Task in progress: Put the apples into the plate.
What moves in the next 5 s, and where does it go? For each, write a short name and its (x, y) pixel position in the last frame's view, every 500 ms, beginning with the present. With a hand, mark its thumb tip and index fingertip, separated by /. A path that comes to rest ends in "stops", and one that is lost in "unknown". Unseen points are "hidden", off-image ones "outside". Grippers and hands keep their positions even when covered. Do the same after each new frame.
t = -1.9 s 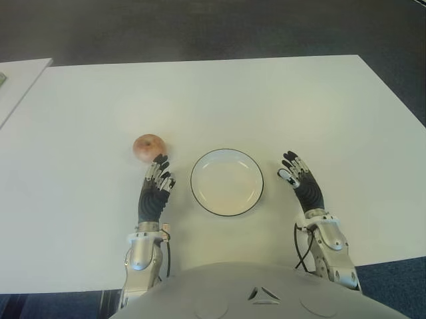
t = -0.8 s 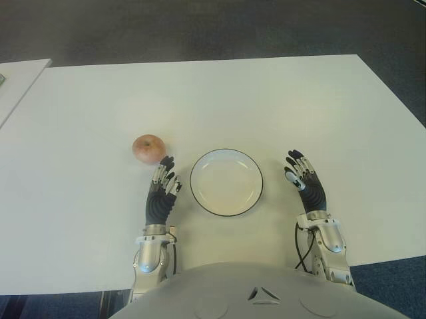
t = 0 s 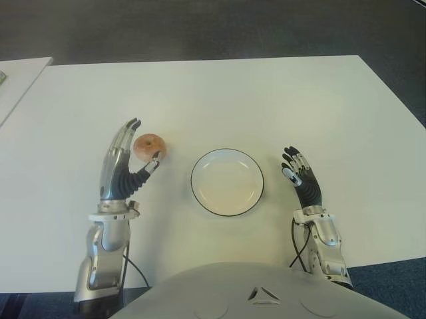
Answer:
left robot hand: (160, 152)/(140, 122) (152, 138)/(127, 91) (144, 131)/(128, 87) (151, 138)/(138, 102) (158, 144)/(148, 112) (164, 151)/(154, 121) (167, 154)/(158, 125) (169, 157)/(161, 128) stops
right robot hand: (283, 165)/(285, 149) (282, 165)/(284, 146) (279, 167)/(282, 145) (283, 171)/(286, 148) (288, 175)/(290, 149) (292, 178)/(293, 151) (294, 177)/(295, 150) (296, 176)/(296, 149) (299, 176)/(298, 150) (302, 176)/(300, 150) (306, 174)/(303, 150)

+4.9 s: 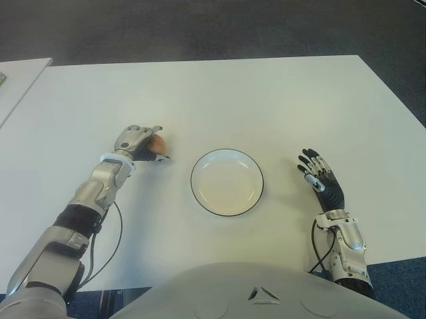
red apple: (150, 148) (151, 147) (151, 147) (164, 140) (177, 132) (192, 129) (217, 142) (239, 154) (234, 159) (230, 162) (228, 166)
left robot hand: (170, 158)/(162, 128) (171, 158)/(162, 128) (171, 158)/(162, 130) (185, 153)/(176, 122) (199, 149)/(189, 113) (215, 149)/(206, 110) (237, 164)/(232, 123) (258, 179)/(256, 136) (253, 183)/(249, 144) (249, 184)/(243, 148) (247, 187)/(240, 152)

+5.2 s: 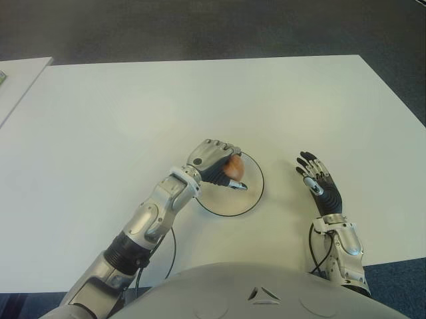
red apple: (228, 167) (228, 170) (228, 176) (230, 182) (226, 191) (231, 183) (233, 178) (222, 180) (223, 182) (225, 184) (229, 186)
left robot hand: (247, 188)/(240, 154) (248, 191)/(241, 156) (245, 198)/(241, 163) (249, 196)/(246, 159) (252, 195)/(252, 152) (248, 183)/(244, 142) (231, 152)/(215, 116) (166, 156)/(162, 143) (165, 162)/(162, 152) (171, 176)/(166, 164) (175, 184)/(172, 170)

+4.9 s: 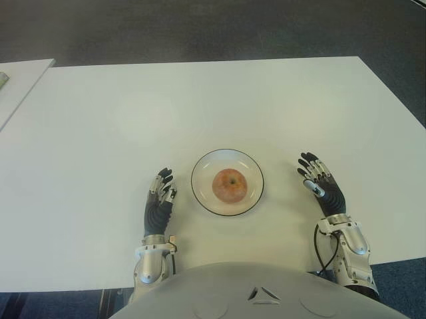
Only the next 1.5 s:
left robot hand: (174, 185)/(171, 171) (181, 182)/(180, 166) (186, 180)/(187, 164) (186, 180)/(187, 163)
right robot hand: (305, 181)/(302, 154) (305, 179)/(302, 155) (303, 183)/(300, 156) (297, 184)/(295, 156)

